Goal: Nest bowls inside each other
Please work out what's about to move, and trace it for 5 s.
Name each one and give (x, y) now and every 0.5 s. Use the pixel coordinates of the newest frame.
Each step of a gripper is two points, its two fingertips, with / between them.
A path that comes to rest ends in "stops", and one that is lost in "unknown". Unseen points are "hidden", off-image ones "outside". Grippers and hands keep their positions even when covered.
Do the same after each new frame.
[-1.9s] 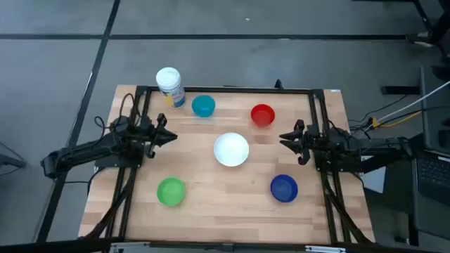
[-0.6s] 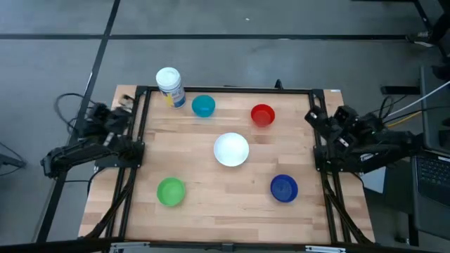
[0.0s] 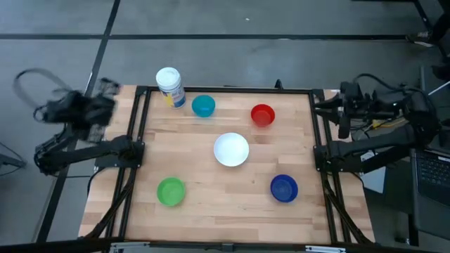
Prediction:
red bowl: (262, 115) (262, 115) (262, 115) (262, 115) (262, 115) (262, 115) (262, 115) (262, 115) (262, 115) (260, 128) (246, 124)
robot's left gripper: (120, 106)/(119, 108) (185, 86)/(184, 88) (169, 64)/(169, 66) (172, 65)/(172, 67) (174, 65)/(174, 67) (174, 65)/(174, 67) (173, 65)/(174, 66) (173, 64)/(173, 65) (170, 64)/(171, 66) (162, 62)/(162, 64) (157, 62)/(158, 64)
robot's right gripper: (313, 112)/(313, 106) (301, 112)/(304, 108) (283, 112)/(285, 109) (273, 109)/(275, 107) (273, 106)/(277, 104) (271, 109)/(274, 107) (270, 110)/(273, 108) (269, 109)/(273, 107) (270, 116)/(273, 115) (265, 123)/(265, 123) (251, 117)/(251, 117)

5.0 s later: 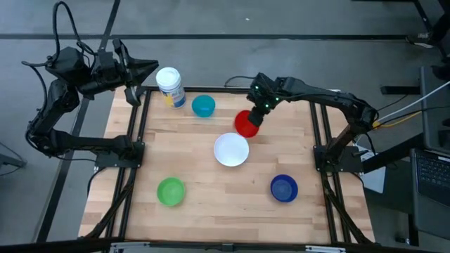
red bowl: (246, 124) (236, 134) (233, 151) stops
robot's left gripper: (157, 62)/(158, 64) (158, 64)/(159, 66) (159, 66)/(159, 68) (159, 67)/(160, 69) (161, 68)/(161, 70) (161, 68)/(161, 70) (160, 68)/(161, 70) (160, 70)/(161, 72) (137, 69)/(138, 71) (138, 73)/(138, 75) (127, 90)/(128, 92)
robot's right gripper: (251, 117)/(251, 117) (240, 128)/(240, 128) (237, 143)/(237, 143) (236, 145)/(236, 145) (236, 138)/(236, 138) (235, 141)/(236, 141) (234, 143)/(236, 139) (240, 141)/(242, 136) (255, 136)/(256, 132) (291, 164)/(293, 159) (289, 178)/(291, 173)

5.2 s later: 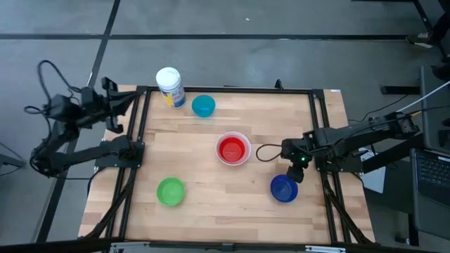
dark blue bowl: (284, 188) (284, 188) (284, 188) (272, 179) (253, 164) (234, 148) (228, 142) (232, 145) (234, 149) stops
robot's right gripper: (290, 179)/(292, 173) (285, 179)/(288, 174) (282, 180)/(285, 175) (272, 173)/(273, 173) (236, 148)/(236, 148) (222, 137)/(222, 137) (229, 135)/(229, 135) (233, 138)/(233, 138) (234, 143)/(234, 143) (235, 144)/(235, 144) (233, 147)/(234, 144)

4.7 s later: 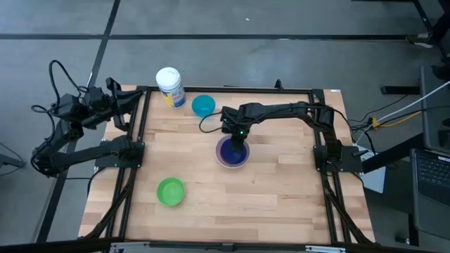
robot's left gripper: (143, 91)/(143, 93) (143, 91)/(143, 93) (143, 91)/(143, 93) (143, 91)/(143, 93) (143, 88)/(143, 90) (168, 96)/(169, 98) (191, 110)/(190, 112) (203, 113)/(202, 117) (207, 113)/(207, 117) (207, 111)/(207, 114) (205, 115)/(205, 119)
robot's right gripper: (234, 145)/(234, 145) (232, 149)/(234, 144) (230, 149)/(232, 144) (227, 145)/(227, 143) (215, 128)/(217, 124) (234, 95)/(232, 91) (264, 94)/(263, 88) (288, 93)/(287, 87) (300, 95)/(299, 89) (305, 94)/(304, 88) (305, 93)/(304, 87)

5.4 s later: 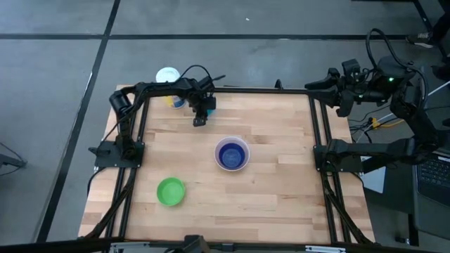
teal bowl: (203, 106) (203, 106) (203, 105) (204, 106) (207, 107) (217, 114) (224, 130) (228, 143) (232, 152) stops
robot's left gripper: (208, 116)/(207, 119) (210, 109)/(210, 112) (207, 109)/(207, 112) (206, 113)/(206, 116) (208, 115)/(208, 115) (216, 124)/(216, 124) (222, 140)/(222, 140) (227, 156)/(227, 156) (229, 163)/(229, 163) (230, 167)/(230, 167) (229, 163)/(228, 165)

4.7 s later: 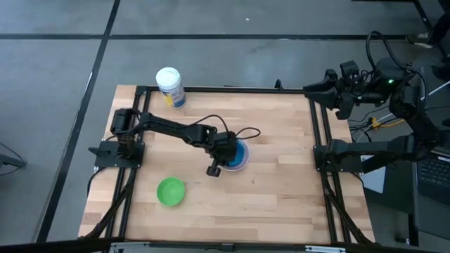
green bowl: (171, 191) (171, 191) (171, 191) (171, 191) (171, 191) (173, 188) (178, 181) (197, 169) (215, 157) (225, 152) (227, 152)
robot's left gripper: (229, 164)/(229, 164) (233, 163)/(231, 167) (211, 151)/(210, 156) (175, 173)/(174, 178) (176, 175)/(175, 180) (176, 176)/(175, 181) (181, 172)/(181, 173) (207, 143)/(207, 144) (220, 136)/(220, 136) (233, 141)/(233, 141) (231, 141)/(231, 141)
robot's right gripper: (305, 96)/(303, 90) (304, 98)/(302, 93) (302, 108)/(299, 101) (327, 102)/(322, 94) (342, 104)/(336, 94) (318, 125)/(311, 116) (332, 127)/(326, 119) (334, 136)/(330, 129) (316, 149)/(312, 145) (319, 155)/(314, 150) (321, 155)/(316, 151)

